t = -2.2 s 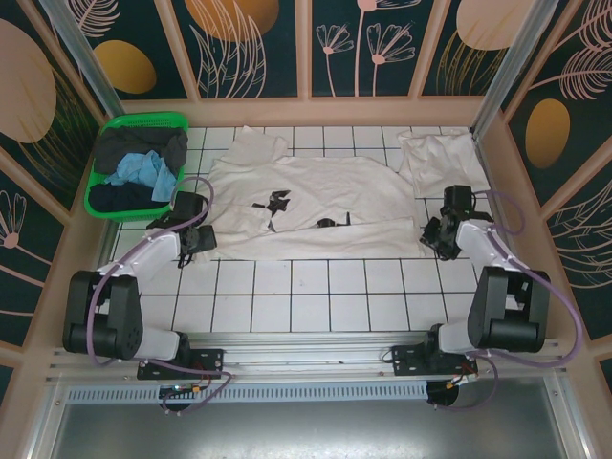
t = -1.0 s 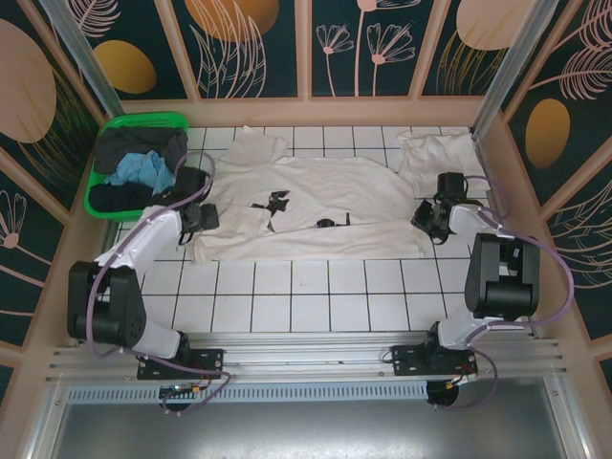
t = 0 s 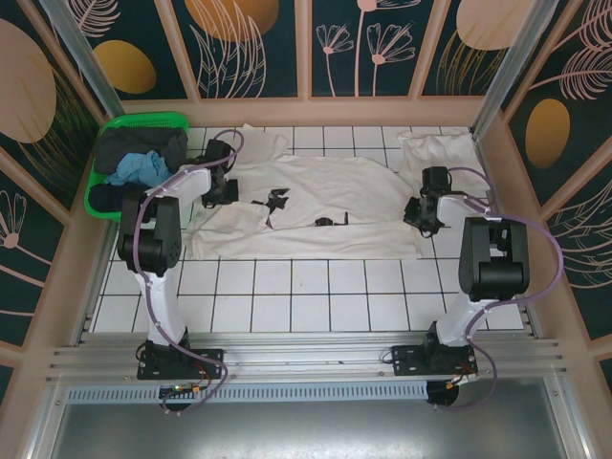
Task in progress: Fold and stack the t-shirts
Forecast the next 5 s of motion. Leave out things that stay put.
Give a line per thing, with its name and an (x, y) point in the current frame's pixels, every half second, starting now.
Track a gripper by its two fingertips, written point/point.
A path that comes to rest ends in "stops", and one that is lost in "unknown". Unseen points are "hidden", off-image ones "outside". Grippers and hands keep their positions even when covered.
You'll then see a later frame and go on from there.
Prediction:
white t-shirt with black print: (299, 202) (299, 201) (299, 201) (300, 201) (300, 201) (301, 202) (299, 208) (295, 217) (292, 225) stops
robot's left gripper: (224, 199)/(225, 199) (224, 180)/(224, 180) (212, 198)/(228, 198) (194, 236)/(214, 234) (191, 244)/(204, 242) (195, 239)/(196, 239) (181, 247)/(195, 245) (226, 211)/(241, 208) (215, 253)/(234, 247) (207, 182)/(234, 175) (234, 150)/(253, 147)
robot's right gripper: (410, 220)/(415, 222) (404, 222)/(409, 224) (406, 222)/(407, 222) (417, 216)/(417, 216) (413, 219)/(424, 225) (406, 253)/(409, 255) (420, 251)/(424, 254) (393, 232)/(398, 235) (397, 254)/(402, 258) (400, 191)/(411, 198) (384, 193)/(393, 196)

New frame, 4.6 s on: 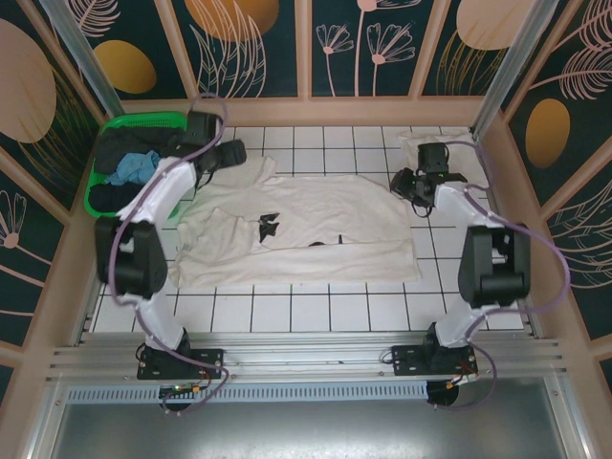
robot's left gripper: (211, 159)/(237, 153) (235, 155)/(254, 152) (234, 161)/(253, 156) (232, 161)/(251, 156) (226, 150)/(246, 145) (232, 155)/(249, 150) (243, 156)/(248, 154) (249, 159)/(250, 158) (251, 161)/(252, 161) (253, 153)/(254, 153) (253, 152)/(253, 152)
robot's right gripper: (397, 186)/(408, 192) (381, 193)/(386, 195) (346, 213)/(359, 211) (367, 200)/(382, 203) (384, 189)/(399, 191) (380, 187)/(394, 191) (381, 187)/(382, 187) (365, 183)/(387, 187) (381, 182)/(381, 182) (339, 214)/(356, 210) (381, 187)/(406, 190)

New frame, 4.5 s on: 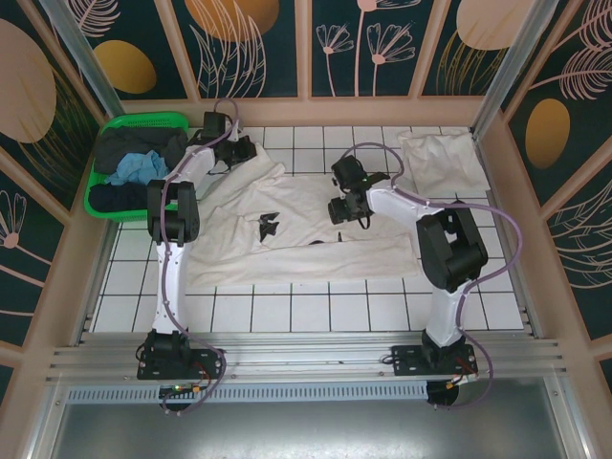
white t-shirt with black print: (292, 227) (291, 227) (290, 227) (289, 228) (285, 228) (280, 229) (279, 229) (279, 229) (283, 229) (289, 229) (296, 229)
robot's left gripper: (253, 153)/(254, 152) (253, 152)/(253, 152) (253, 150)/(253, 150) (249, 153)/(250, 153) (250, 155)/(251, 154) (249, 154)/(249, 154) (245, 154)/(246, 154) (245, 154)/(245, 154) (245, 150)/(245, 150) (246, 144)/(246, 144) (233, 157)/(233, 157)
robot's right gripper: (339, 215)/(356, 210) (381, 187)/(405, 190) (375, 188)/(390, 191) (368, 205)/(368, 205) (324, 236)/(339, 231) (343, 206)/(361, 207) (329, 216)/(344, 215) (334, 225)/(344, 224) (362, 207)/(363, 207) (398, 176)/(398, 176) (392, 176)/(393, 176)

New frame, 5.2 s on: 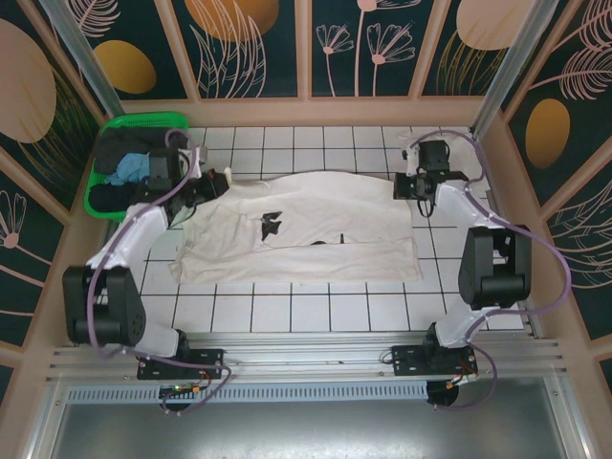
white t-shirt with black print: (298, 229) (299, 235) (300, 240) (301, 245) (301, 245) (302, 245) (303, 244) (305, 243) stops
robot's left gripper: (228, 181)/(228, 181) (215, 228)/(215, 228) (208, 231)/(208, 231) (206, 234)/(206, 234) (207, 236)/(207, 236) (206, 235)/(207, 235) (206, 236)/(207, 236) (223, 241)/(223, 241) (219, 246)/(219, 246) (215, 243)/(225, 240) (232, 236)/(244, 234)
robot's right gripper: (399, 187)/(399, 187) (410, 208)/(411, 208) (410, 214)/(410, 214) (403, 227)/(417, 229) (394, 215)/(406, 219) (407, 216)/(410, 217) (415, 203)/(416, 203) (390, 203)/(402, 204) (403, 230)/(413, 231) (391, 211)/(401, 213) (402, 227)/(411, 229)

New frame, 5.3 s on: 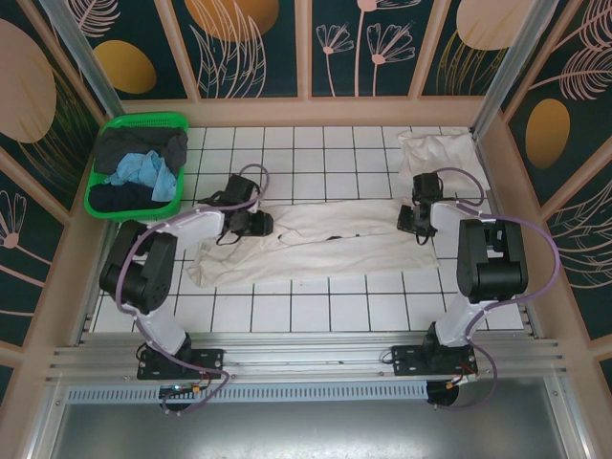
robot's left gripper: (257, 227)/(268, 227) (275, 243)/(276, 243) (256, 226)/(269, 227) (262, 230)/(268, 231) (266, 237)/(269, 238) (262, 231)/(267, 232) (274, 230)/(274, 230) (275, 263)/(286, 265) (248, 228)/(268, 228) (221, 217)/(237, 213) (240, 215)/(259, 211)
robot's right gripper: (404, 224)/(413, 227) (406, 226)/(415, 228) (404, 225)/(414, 228) (405, 225)/(415, 228) (405, 225)/(415, 227) (404, 225)/(415, 228) (404, 225)/(415, 228) (402, 221)/(413, 223) (380, 222)/(391, 224) (400, 224)/(410, 228) (399, 209)/(410, 213)

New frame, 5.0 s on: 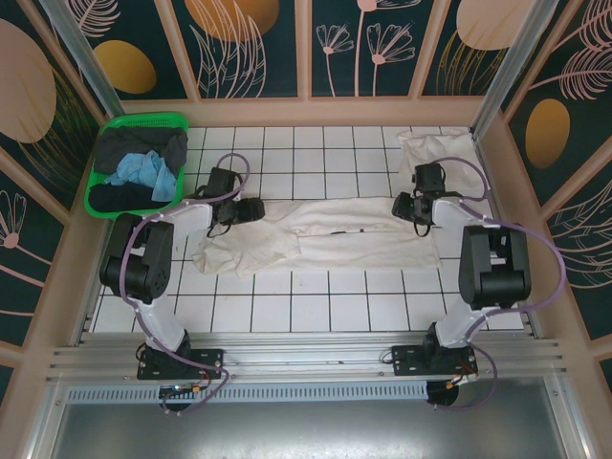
white t-shirt with black print: (317, 234) (320, 223) (322, 221) (326, 226) (321, 231) (314, 234) (309, 235) (309, 235) (309, 235) (309, 235) (308, 226)
robot's left gripper: (239, 214)/(259, 211) (247, 186)/(261, 182) (250, 166)/(271, 161) (267, 161)/(282, 156) (301, 153)/(323, 148) (250, 140)/(280, 134) (250, 228)/(277, 225) (256, 308)/(278, 308) (264, 327)/(282, 327) (271, 326)/(278, 326) (281, 312)/(282, 312)
robot's right gripper: (398, 209)/(410, 213) (402, 227)/(412, 231) (367, 203)/(379, 205) (351, 232)/(363, 231) (330, 258)/(347, 259) (325, 278)/(341, 278) (331, 277)/(363, 280) (352, 303)/(376, 307) (337, 315)/(361, 316) (339, 325)/(360, 325) (341, 314)/(345, 314)

